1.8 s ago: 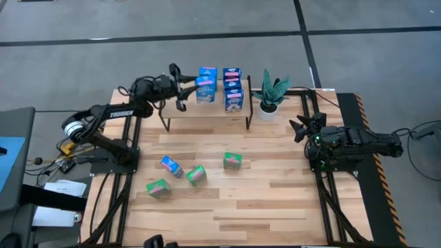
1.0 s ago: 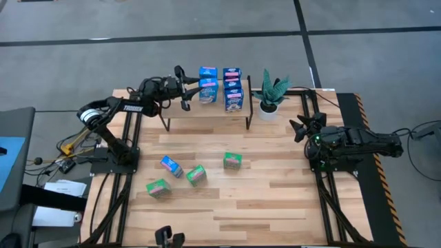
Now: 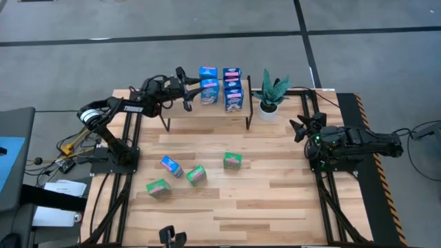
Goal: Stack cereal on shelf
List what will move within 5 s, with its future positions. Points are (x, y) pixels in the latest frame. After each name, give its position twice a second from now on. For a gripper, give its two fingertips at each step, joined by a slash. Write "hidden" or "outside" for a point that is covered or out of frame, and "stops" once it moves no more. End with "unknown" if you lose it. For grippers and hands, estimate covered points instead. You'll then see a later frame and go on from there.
robot's left gripper: (203, 80)/(204, 87) (204, 80)/(206, 90) (199, 77)/(202, 87) (192, 82)/(196, 92) (182, 123)/(181, 134) (175, 157)/(173, 168) (175, 161)/(172, 172) (169, 157)/(163, 170) (172, 151)/(167, 164) stops

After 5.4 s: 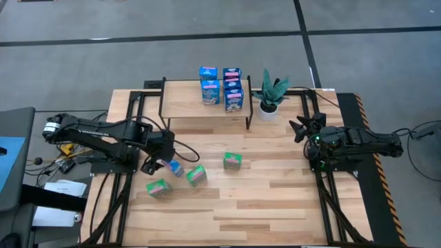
light blue cereal box: (172, 166) (172, 166) (173, 166) (173, 165) (180, 147) (192, 125) (206, 111) (211, 102) stops
robot's left gripper: (172, 153)/(165, 166) (174, 152)/(167, 165) (174, 154)/(168, 165) (173, 156)/(169, 163) (178, 140)/(177, 148) (186, 116)/(188, 124) (204, 101)/(205, 110) (208, 90)/(210, 98) (210, 89)/(211, 97) (212, 92)/(214, 100) (208, 90)/(210, 99)

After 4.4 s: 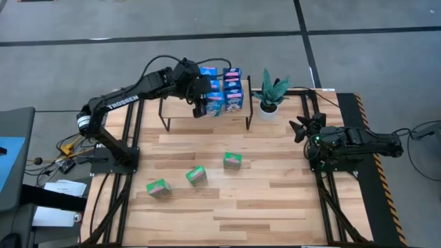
robot's left gripper: (211, 91)/(213, 99) (209, 90)/(210, 98) (208, 92)/(210, 101) (206, 92)/(208, 101) (204, 87)/(206, 100) (201, 113)/(203, 125) (224, 128)/(224, 141) (231, 140)/(229, 154) (236, 148)/(234, 164) (229, 149)/(226, 164) (229, 151)/(226, 162)

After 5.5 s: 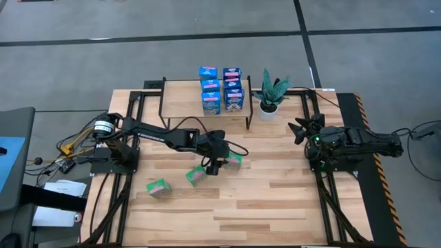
green cereal box: (232, 161) (232, 161) (232, 161) (233, 161) (228, 150) (216, 127) (183, 87) (179, 72) (181, 73) (183, 76) (185, 79)
robot's left gripper: (230, 153)/(229, 162) (230, 151)/(228, 161) (230, 152)/(228, 161) (230, 154)/(229, 161) (231, 146)/(231, 152) (212, 120)/(214, 128) (172, 76)/(176, 83) (169, 60)/(171, 67) (177, 58)/(178, 64) (178, 64)/(179, 70) (178, 68)/(179, 74)

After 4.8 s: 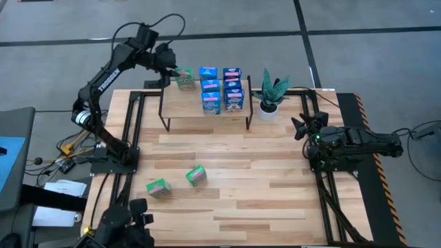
robot's left gripper: (178, 68)/(179, 74) (178, 68)/(179, 74) (178, 67)/(180, 76) (177, 60)/(179, 70) (178, 74)/(181, 83) (186, 129)/(188, 141) (186, 153)/(191, 166) (190, 165)/(196, 176) (192, 168)/(197, 179) stops

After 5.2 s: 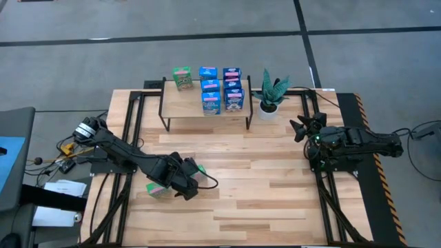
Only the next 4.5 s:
green cereal box: (196, 175) (196, 174) (194, 167) (182, 130) (178, 100) (180, 91) stops
robot's left gripper: (189, 169)/(196, 182) (191, 170)/(195, 179) (191, 171)/(194, 177) (178, 131)/(181, 137) (170, 97)/(173, 103) (172, 83)/(174, 90) (177, 84)/(178, 90) (175, 77)/(177, 83) (175, 81)/(177, 90) (175, 78)/(177, 88)

